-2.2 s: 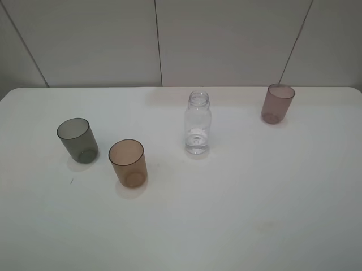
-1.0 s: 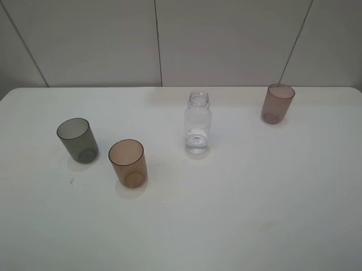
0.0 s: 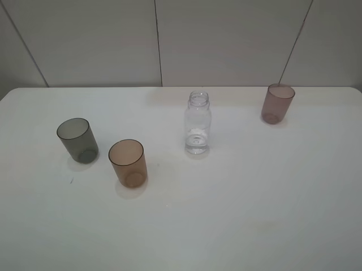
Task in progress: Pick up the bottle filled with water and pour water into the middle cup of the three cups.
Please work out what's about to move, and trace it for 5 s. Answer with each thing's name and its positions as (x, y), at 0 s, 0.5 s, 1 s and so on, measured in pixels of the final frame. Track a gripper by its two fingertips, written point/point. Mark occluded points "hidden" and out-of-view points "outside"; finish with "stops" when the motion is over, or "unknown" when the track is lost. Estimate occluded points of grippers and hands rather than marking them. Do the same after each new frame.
black robot gripper: outside outside (205, 136)/(249, 100) (197, 147)/(239, 119) (191, 143)/(233, 124) (182, 136)/(223, 120) (175, 124)/(217, 111) (175, 131)/(215, 119) (175, 123)/(213, 114) (174, 123)/(207, 115) (176, 124)/(204, 116)

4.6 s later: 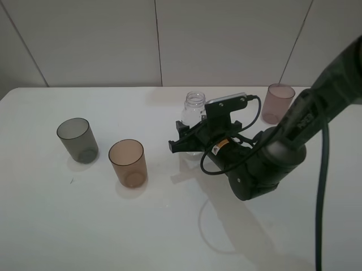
clear plastic bottle: (195, 124) (193, 125) (192, 126) (188, 130) (177, 127) (166, 123) (159, 119) (153, 116) (149, 111) (147, 111) (146, 111)
black robot gripper: (177, 123)/(205, 116) (176, 125)/(204, 116) (176, 137)/(200, 117) (173, 145)/(194, 118) (166, 144)/(179, 112) (159, 142)/(165, 109) (156, 138)/(153, 105) (157, 131)/(145, 99) (158, 125)/(140, 91) (157, 121)/(138, 91) (156, 119)/(135, 92)

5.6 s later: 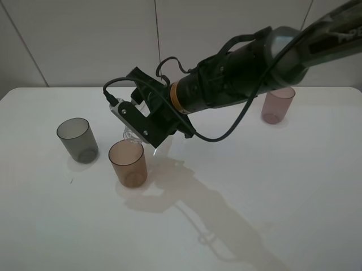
clear plastic bottle: (144, 112) (141, 110) (139, 108) (135, 103) (135, 103) (133, 104) (128, 106) (125, 108) (123, 109) (122, 111) (119, 112)
black robot gripper: (156, 116)/(131, 94) (153, 113)/(127, 93) (151, 110)/(124, 92) (148, 105)/(120, 91) (148, 105)/(119, 91) (146, 105)/(117, 93) (142, 105)/(112, 95) (139, 105)/(108, 97) (138, 106)/(106, 100) (137, 106)/(104, 102) (133, 109)/(100, 105)

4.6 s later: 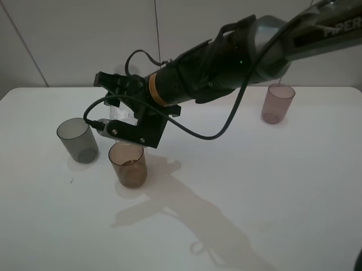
clear plastic bottle: (122, 111) (118, 111) (112, 83) (134, 62) (173, 70) (198, 94) (205, 100) (207, 112) (203, 118) (204, 118) (206, 119)
black robot gripper: (137, 106)/(104, 102) (132, 109)/(99, 104) (116, 95)/(104, 67) (123, 79)/(138, 47) (156, 80)/(182, 61) (181, 102)/(207, 88) (189, 102)/(216, 94) (191, 108)/(219, 103) (186, 116)/(214, 110) (181, 96)/(217, 89) (194, 82)/(233, 73)

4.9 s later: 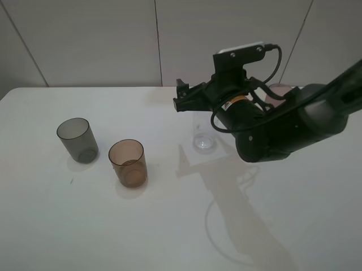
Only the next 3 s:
black robot gripper: (178, 80)/(219, 72) (247, 87)/(275, 74) (317, 93)/(331, 76) outside outside outside outside

